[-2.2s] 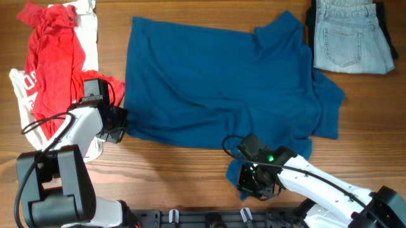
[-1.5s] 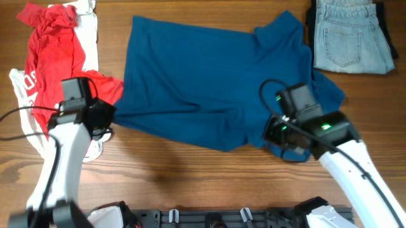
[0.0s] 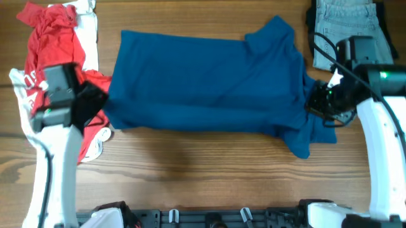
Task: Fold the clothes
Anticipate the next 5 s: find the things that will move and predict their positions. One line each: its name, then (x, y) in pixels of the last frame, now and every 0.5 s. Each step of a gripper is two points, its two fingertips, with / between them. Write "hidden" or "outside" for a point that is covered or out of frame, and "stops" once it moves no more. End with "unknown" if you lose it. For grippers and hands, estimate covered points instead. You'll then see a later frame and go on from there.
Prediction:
robot's left gripper: (94, 97)/(94, 97) (108, 82)/(108, 82) (110, 82)/(110, 82) (99, 98)/(123, 78) (92, 58)/(121, 41) (114, 33)/(138, 19) (119, 28)/(138, 14) (119, 33)/(140, 25) (120, 33)/(139, 29) (127, 34)/(127, 34) (118, 41)/(119, 41)
robot's right gripper: (312, 109)/(313, 109) (318, 103)/(318, 103) (312, 101)/(312, 101) (299, 94)/(319, 102) (301, 50)/(327, 57) (287, 34)/(314, 36) (271, 39)/(297, 40) (272, 40)/(298, 40) (272, 40)/(298, 40) (275, 29)/(298, 29) (269, 30)/(290, 31)

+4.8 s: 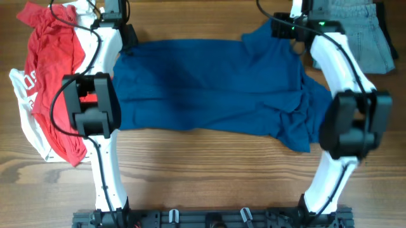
robot's left gripper: (119, 42)/(120, 42) (122, 43)/(122, 43) (123, 44)/(123, 44) (123, 44)/(123, 44) (122, 44)/(123, 44) (119, 44)/(119, 44) (120, 45)/(120, 45) (120, 46)/(120, 46) (120, 46)/(120, 46) (116, 42)/(116, 41) (109, 47)/(109, 47)
robot's right gripper: (272, 24)/(293, 25) (269, 25)/(290, 26) (274, 24)/(293, 27) (276, 26)/(280, 26) (287, 12)/(290, 13) (274, 8)/(288, 7) (258, 19)/(272, 16) (263, 20)/(275, 18) (272, 22)/(273, 22) (278, 17)/(278, 17) (290, 44)/(290, 44)

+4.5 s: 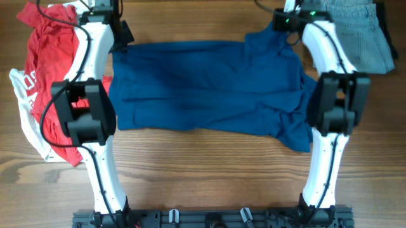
blue t-shirt: (223, 89) (223, 94) (226, 101) (228, 106) (228, 107) stops
robot's left gripper: (116, 42)/(116, 41) (109, 47)/(109, 47) (113, 70)/(113, 70) (122, 108)/(123, 108) (121, 106)/(126, 105) (107, 113)/(134, 102) (101, 92)/(132, 83) (101, 106)/(129, 97) (106, 111)/(129, 104) (120, 105)/(143, 100) (121, 107)/(143, 103)
robot's right gripper: (278, 17)/(278, 17) (290, 44)/(290, 44) (292, 70)/(293, 70) (293, 87)/(293, 87) (290, 119)/(294, 120) (286, 79)/(309, 85) (282, 56)/(305, 62) (281, 53)/(305, 58) stops

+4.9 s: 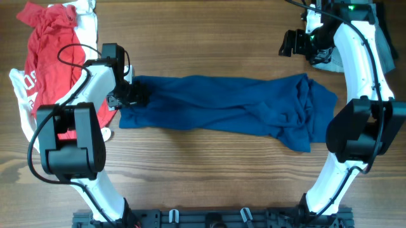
blue t-shirt: (232, 107) (232, 107) (231, 106) (208, 103) (216, 105) (232, 107) stops
robot's left gripper: (122, 106)/(145, 101) (117, 109)/(138, 105) (131, 102)/(132, 102) (104, 90)/(105, 89) (124, 83)/(125, 83) (166, 85)/(167, 85) (186, 89)/(201, 93) (174, 92)/(203, 96) (182, 99)/(183, 99) (152, 97)/(152, 97) (179, 103)/(179, 103)
robot's right gripper: (280, 53)/(306, 58) (280, 53)/(306, 58) (281, 52)/(303, 57) (280, 75)/(280, 75) (261, 90)/(261, 90) (271, 51)/(271, 51) (287, 39)/(288, 39) (287, 39)/(288, 39) (287, 40)/(288, 40) stops

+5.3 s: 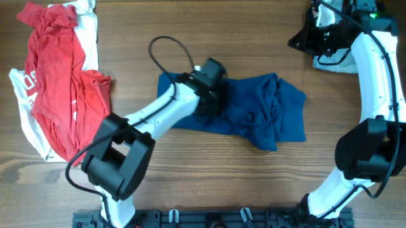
blue t-shirt: (233, 107) (233, 107) (233, 107) (233, 107) (233, 107) (248, 106) (273, 95) (236, 94) (231, 101) (232, 101) (234, 100)
robot's left gripper: (203, 106)/(203, 106) (218, 104)/(218, 104) (173, 61)/(182, 61) (157, 60)/(167, 58) (157, 63)/(167, 62) (154, 68)/(164, 66) (143, 70)/(151, 68) (108, 68)/(116, 65) (101, 67)/(109, 64) (101, 67)/(110, 63) (125, 71)/(135, 67)
robot's right gripper: (289, 43)/(291, 44) (290, 51)/(293, 52) (286, 95)/(306, 103) (279, 103)/(303, 110) (288, 114)/(289, 114) (318, 108)/(319, 108) (322, 65)/(322, 65) (243, 63)/(244, 63) (211, 93)/(216, 91) (200, 103)/(215, 96) (243, 83)/(261, 82)

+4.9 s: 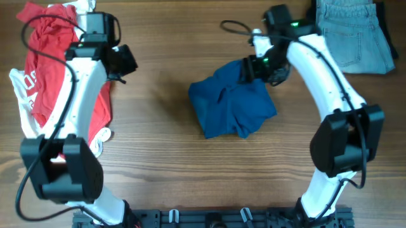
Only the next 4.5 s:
blue t-shirt: (232, 101) (241, 95) (252, 89) (255, 86) (256, 84) (256, 82) (258, 75) (260, 45) (310, 14) (351, 4)
robot's left gripper: (120, 69)/(130, 65) (126, 72)/(136, 67) (124, 71)/(135, 67) (122, 70)/(134, 65) (117, 69)/(129, 64) (106, 70)/(118, 65) stops
robot's right gripper: (241, 81)/(262, 81) (245, 108)/(246, 108) (268, 83)/(271, 83) (261, 66)/(276, 66) (233, 111)/(253, 101) (237, 115)/(255, 103) (246, 97)/(247, 97) (261, 41)/(262, 40) outside outside

